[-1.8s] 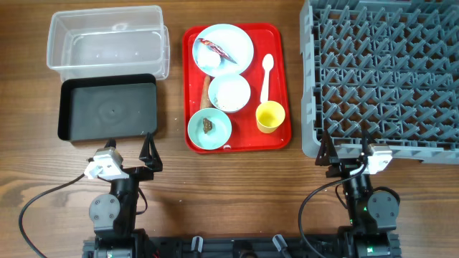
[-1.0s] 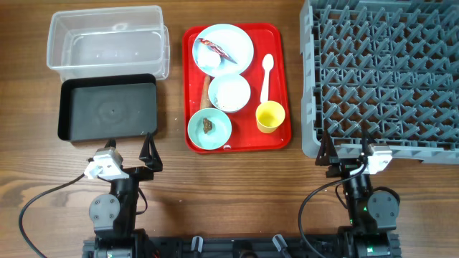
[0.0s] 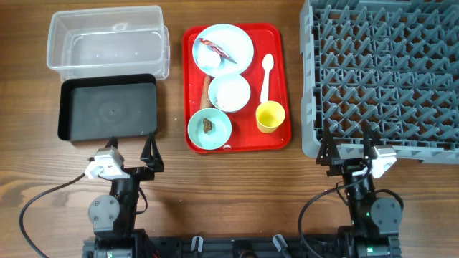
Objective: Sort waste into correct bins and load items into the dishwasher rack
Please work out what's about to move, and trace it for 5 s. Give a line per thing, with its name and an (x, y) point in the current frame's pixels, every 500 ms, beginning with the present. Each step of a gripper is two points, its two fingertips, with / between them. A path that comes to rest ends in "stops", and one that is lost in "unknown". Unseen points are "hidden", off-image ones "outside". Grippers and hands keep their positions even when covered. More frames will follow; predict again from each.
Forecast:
crumpled white napkin: (209, 59) (209, 59) (209, 59) (209, 59) hidden hidden hidden hidden (138, 49) (144, 49) hidden
red snack wrapper: (217, 50) (219, 50) (221, 50) (223, 50) (226, 47) stops
robot's left gripper: (116, 137)/(151, 133) (116, 116)/(154, 119) (147, 37)/(185, 37) (207, 48)/(237, 48) (217, 55)/(229, 54) (215, 38)/(215, 38) (116, 36)/(144, 27) (135, 33)/(136, 33) (131, 34)/(147, 23) (163, 42)/(184, 34) (169, 38)/(192, 32)
robot's right gripper: (327, 129)/(364, 125) (328, 114)/(372, 103) (317, 80)/(358, 70) (308, 86)/(344, 79) (308, 88)/(344, 82) (308, 88)/(344, 83) (308, 88)/(343, 83) (307, 88)/(343, 83) (307, 89)/(342, 84) stops

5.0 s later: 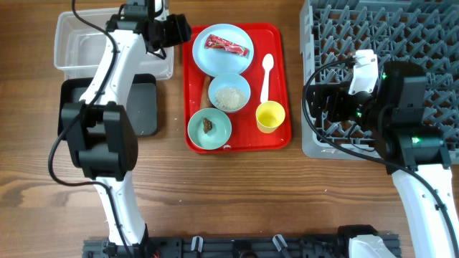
red snack wrapper: (227, 46) (227, 46) (227, 46) (217, 60) (173, 60) (128, 60) hidden (119, 60) stops
green bowl: (209, 129) (209, 129) (209, 129) (209, 129) (209, 129) (209, 129) (209, 129) (209, 129) (207, 131) (176, 120) (126, 105)
robot's left gripper: (169, 38)/(192, 32) (209, 30)/(236, 32) (210, 44)/(235, 42) (220, 48)/(220, 48) (159, 7)/(159, 7) (97, 51)/(118, 27) (135, 64)/(173, 53) (214, 124)/(239, 129) (225, 141)/(227, 141) (214, 120)/(214, 120) (131, 91)/(131, 91)

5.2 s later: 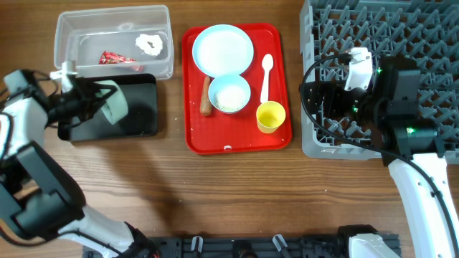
green bowl: (111, 102) (103, 92) (145, 95) (187, 99) (215, 127) stops
robot's left gripper: (116, 88)/(116, 88) (100, 81)/(100, 81) (95, 76)/(95, 76) (195, 74)/(195, 74) (238, 135)/(238, 135) (230, 132)/(243, 137) (231, 72)/(252, 83) (244, 90)/(253, 96) (248, 99)/(250, 100) (246, 95)/(251, 98) (249, 91)/(249, 92)

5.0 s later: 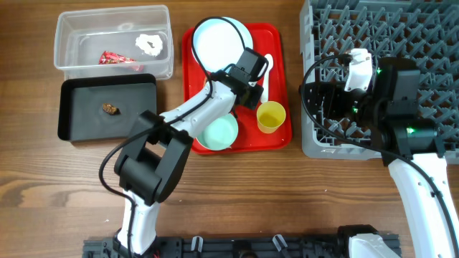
light blue bowl: (227, 85) (188, 90) (143, 96) (117, 97) (120, 93) (120, 93) (142, 88) (194, 77) (222, 89) (233, 93) (233, 93)
robot's left gripper: (249, 91)/(249, 92) (216, 73)/(216, 73) (138, 84)/(138, 84) (121, 84)/(121, 83) (117, 79)/(117, 79) (113, 79)/(113, 79) (128, 77)/(128, 77) (222, 78)/(222, 78) (245, 94)/(245, 94) (242, 93)/(257, 105) (258, 94)/(270, 99)

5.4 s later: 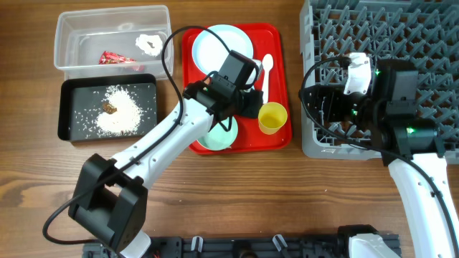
yellow cup: (273, 118) (266, 108) (254, 92) (242, 75) (243, 77) (244, 78) (260, 77) (286, 74) (312, 71) (337, 97) (340, 120)
robot's left gripper: (246, 99)/(262, 103) (246, 109)/(265, 117) (256, 115)/(257, 115) (232, 73)/(232, 73) (233, 74)/(233, 74) (236, 75)/(236, 75) (236, 75)/(236, 75) (235, 73)/(236, 75) (233, 70)/(235, 72) (201, 72)/(209, 71) (196, 71)/(205, 71)
robot's right gripper: (300, 93)/(333, 91) (300, 93)/(333, 91) (300, 93)/(333, 91) (287, 79)/(314, 69) (261, 87)/(265, 59) (249, 90)/(249, 71) (247, 94)/(248, 72) (248, 90)/(249, 74) (310, 73)/(316, 76) (347, 94)/(370, 102) (329, 116)/(352, 121)

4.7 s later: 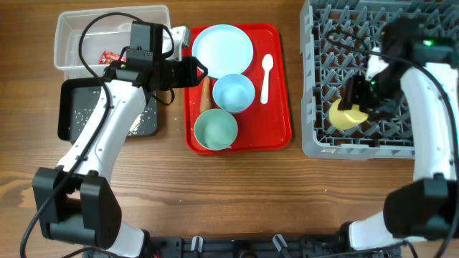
yellow cup: (347, 115) (336, 124) (328, 128) stops
orange carrot: (206, 96) (206, 96) (206, 96) (206, 96) hidden hidden (206, 96) (206, 96) (206, 96) (176, 92) (128, 85)
robot's left gripper: (197, 71)/(207, 71) (196, 71)/(206, 71) (194, 74)/(206, 74) (194, 74)/(206, 74) (224, 78)/(239, 84) (229, 84)/(244, 90) (201, 78)/(217, 77) (191, 85)/(203, 82) (201, 95)/(214, 93) (206, 94)/(208, 94) (111, 78)/(114, 77)
robot's right gripper: (341, 108)/(363, 115) (329, 118)/(351, 122) (324, 116)/(355, 122) (328, 73)/(359, 78) (306, 60)/(337, 63) (306, 60)/(337, 63) (284, 53)/(312, 56) (269, 61)/(296, 63) stops

